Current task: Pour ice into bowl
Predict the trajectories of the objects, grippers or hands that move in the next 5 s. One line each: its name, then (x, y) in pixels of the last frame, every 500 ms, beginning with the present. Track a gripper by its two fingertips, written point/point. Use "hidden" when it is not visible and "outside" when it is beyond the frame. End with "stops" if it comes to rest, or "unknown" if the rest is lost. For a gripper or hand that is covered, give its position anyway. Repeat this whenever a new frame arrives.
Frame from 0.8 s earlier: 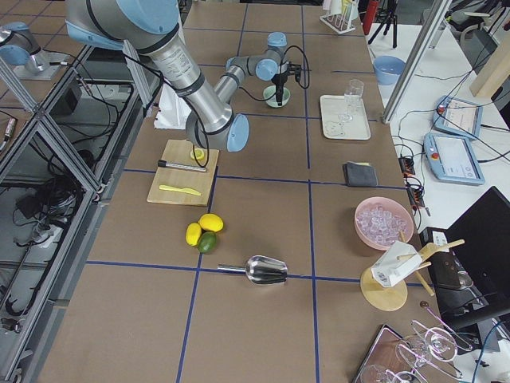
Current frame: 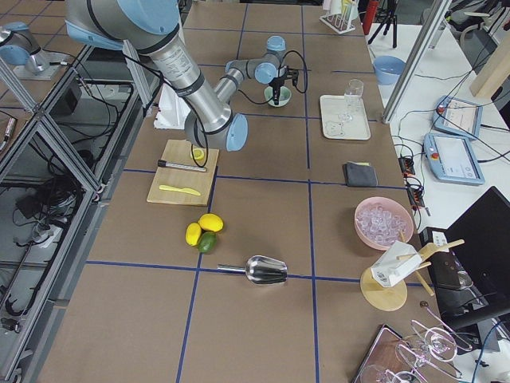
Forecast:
small pale green bowl: (277, 96) (283, 98) (287, 102) (282, 135) (278, 168) (275, 187) (274, 198) stops
robot's right gripper: (276, 104)/(276, 105) (281, 99)/(281, 100) (289, 113)/(289, 114) (291, 144)/(292, 145) (280, 181)/(281, 182) (278, 204)/(278, 205) (277, 209)/(278, 211) (283, 201)/(286, 216) (290, 210)/(295, 233) (287, 242)/(293, 268) (275, 261)/(277, 291)

